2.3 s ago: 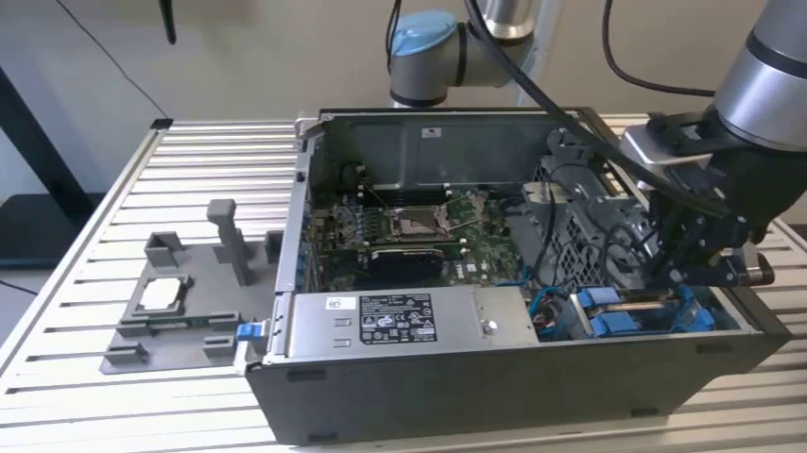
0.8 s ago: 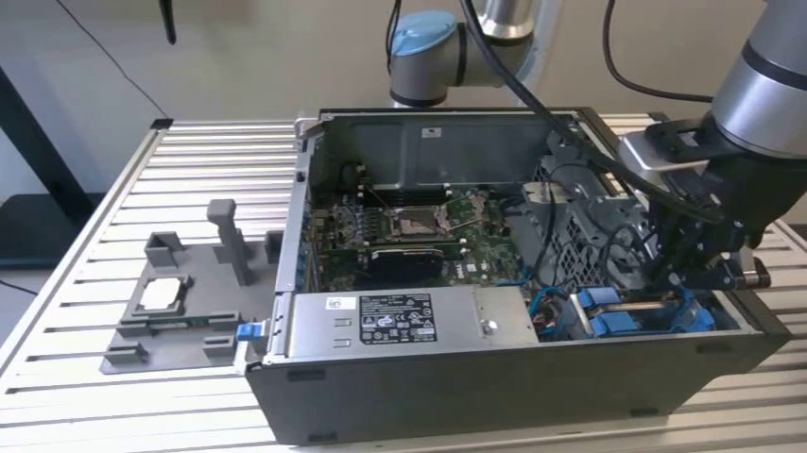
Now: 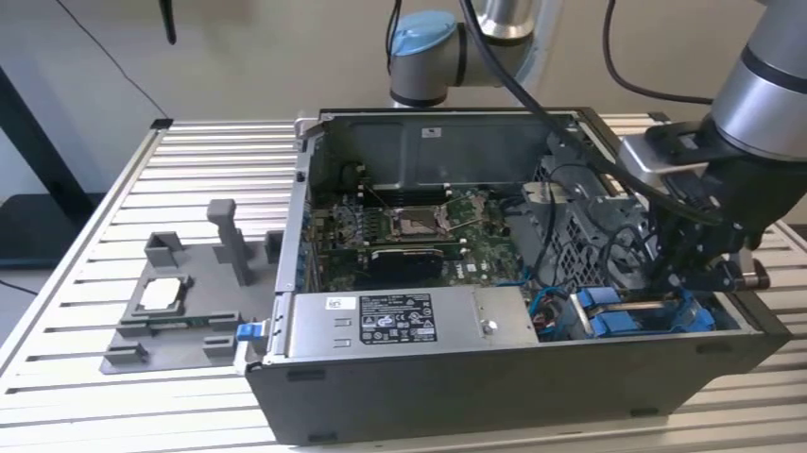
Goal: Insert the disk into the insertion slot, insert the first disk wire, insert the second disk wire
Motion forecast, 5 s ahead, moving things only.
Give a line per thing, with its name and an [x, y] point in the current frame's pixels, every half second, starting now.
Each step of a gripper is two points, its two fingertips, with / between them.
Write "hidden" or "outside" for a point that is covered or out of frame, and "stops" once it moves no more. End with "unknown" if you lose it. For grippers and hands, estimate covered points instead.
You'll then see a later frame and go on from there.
gripper: [658, 274]/[663, 281] [656, 276]/[661, 284] [656, 276]/[661, 284] [653, 270]/[664, 289] [658, 264]/[669, 282] [660, 261]/[671, 280] [660, 261]/[671, 280] [658, 259]/[670, 277] [659, 253]/[670, 272] [658, 248]/[669, 267] [653, 240]/[664, 259]

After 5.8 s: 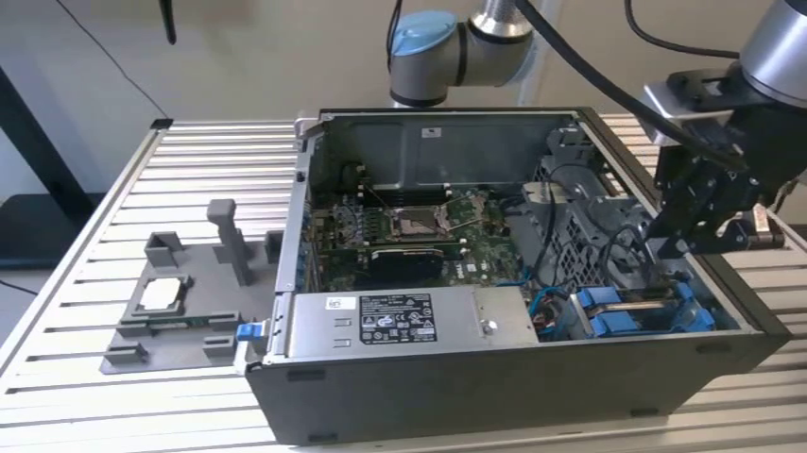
gripper: [658, 231]/[668, 249] [666, 230]/[677, 248] [671, 228]/[681, 247] [676, 227]/[687, 245] [682, 226]/[692, 245] [680, 226]/[691, 245] [678, 227]/[688, 245] [682, 227]/[692, 245] [678, 227]/[688, 246] stops

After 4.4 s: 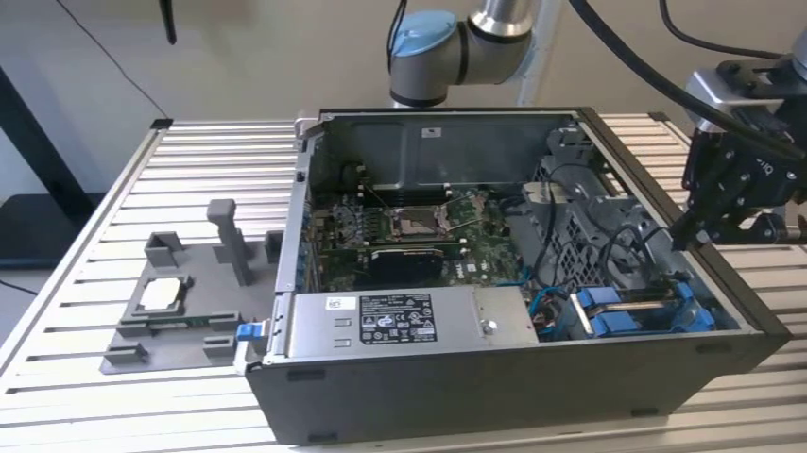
black disk wire with connector: [643, 240] [643, 240] [644, 240] [643, 238] [637, 235] [630, 234] [622, 234] [617, 235] [616, 238] [617, 242] [618, 245]
gripper: [679, 229]/[687, 244] [681, 232]/[686, 241] [682, 234]/[685, 239] [684, 230]/[686, 235] [676, 225]/[679, 230] [660, 225]/[662, 230] [647, 225]/[649, 230] [636, 225]/[638, 230] [636, 230]/[638, 235] [642, 239]/[644, 244] [645, 245]/[647, 250]

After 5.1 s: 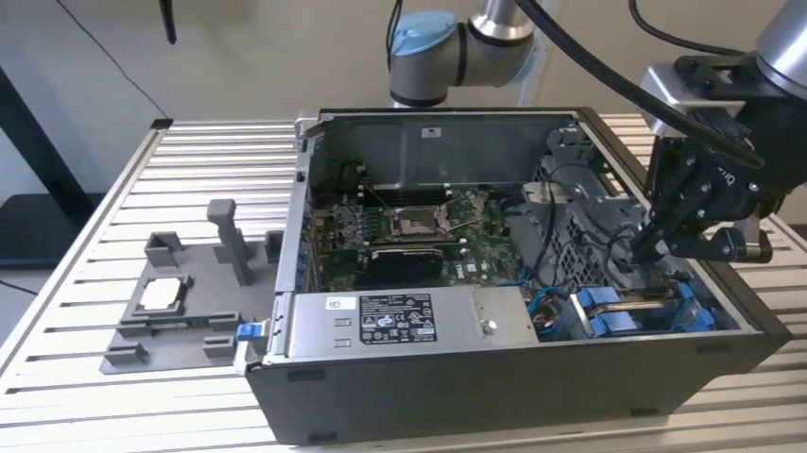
gripper: [645, 245]/[647, 250] [645, 245]/[647, 250] [644, 248]/[646, 254] [645, 251]/[647, 256] [645, 252]/[647, 257] [643, 255]/[645, 260] [642, 257]/[645, 262] [645, 260]/[648, 265] [650, 266]/[653, 271] stops

